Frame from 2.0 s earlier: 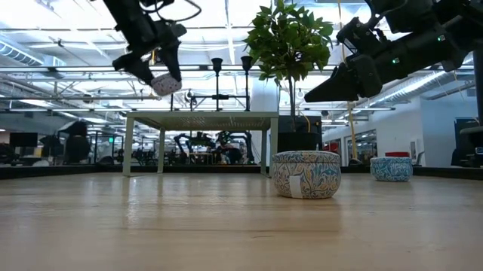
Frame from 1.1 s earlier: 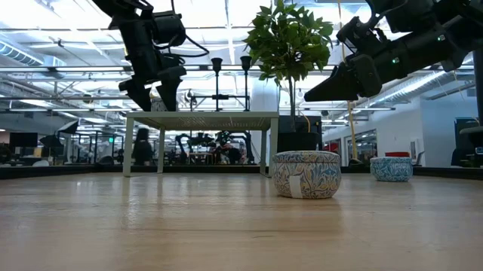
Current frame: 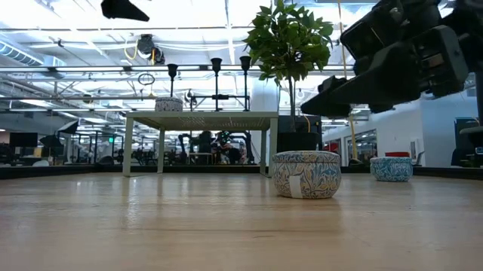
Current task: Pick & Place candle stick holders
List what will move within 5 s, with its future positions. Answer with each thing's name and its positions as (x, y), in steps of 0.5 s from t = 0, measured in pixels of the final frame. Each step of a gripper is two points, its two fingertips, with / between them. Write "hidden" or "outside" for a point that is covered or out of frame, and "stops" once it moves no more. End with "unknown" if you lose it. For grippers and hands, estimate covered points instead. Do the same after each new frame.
multicolored floral candle tin: (306, 175) (306, 175) (306, 175) (305, 175) (301, 172) (287, 161) (236, 103) (214, 86) (215, 100) (214, 104) (214, 104)
robot's left gripper: (151, 22)/(153, 1) (148, 22)/(151, 4) (160, 32)/(159, 16) (172, 45)/(167, 29) stops
robot's right gripper: (330, 99)/(303, 110) (294, 117)/(267, 123) (295, 103)/(269, 117) (311, 147)/(279, 154) (303, 178)/(271, 177) (295, 189)/(271, 190) (215, 86)/(221, 95) (196, 89)/(212, 92) (201, 110)/(217, 111) (197, 107)/(214, 111) (200, 96)/(218, 98)

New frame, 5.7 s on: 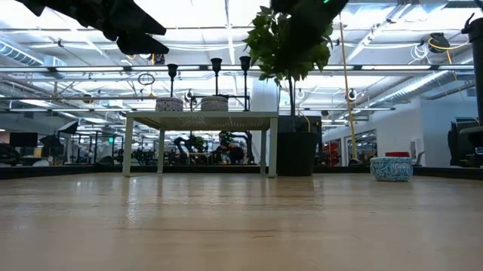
blue patterned candle tin: (392, 169) (392, 169) (391, 169) (390, 169) (391, 169) (390, 169) (367, 143) (303, 88) (259, 90) (251, 103) (252, 104)
robot's left gripper: (169, 51)/(165, 32) (169, 51)/(166, 31) (171, 45)/(169, 22) stops
robot's right gripper: (275, 69)/(276, 72) (347, 91)/(347, 95) (377, 146)/(378, 142) (377, 162)/(385, 160) (392, 181)/(395, 178) (379, 180)/(384, 175) (358, 163)/(365, 164) (279, 69)/(289, 75) (237, 100)/(251, 100) (235, 112)/(249, 111) (232, 105)/(248, 104)

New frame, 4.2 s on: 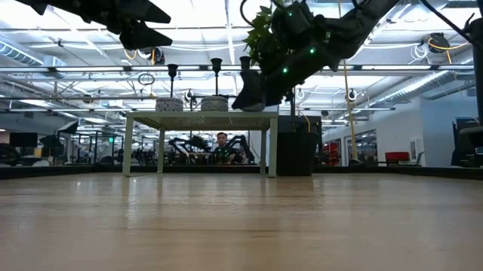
robot's left gripper: (173, 42)/(170, 20) (173, 42)/(169, 21) (173, 42)/(169, 24) (151, 37)/(153, 24) (128, 47)/(127, 34) (129, 72)/(129, 65) (131, 77)/(126, 70) (131, 85)/(120, 79) stops
robot's right gripper: (235, 108)/(249, 108) (235, 112)/(250, 110) (233, 95)/(249, 94) (265, 45)/(271, 47) (324, 47)/(324, 48) (355, 55)/(355, 55) (374, 58)/(374, 58) (389, 65)/(389, 65) (376, 81)/(376, 81) stops

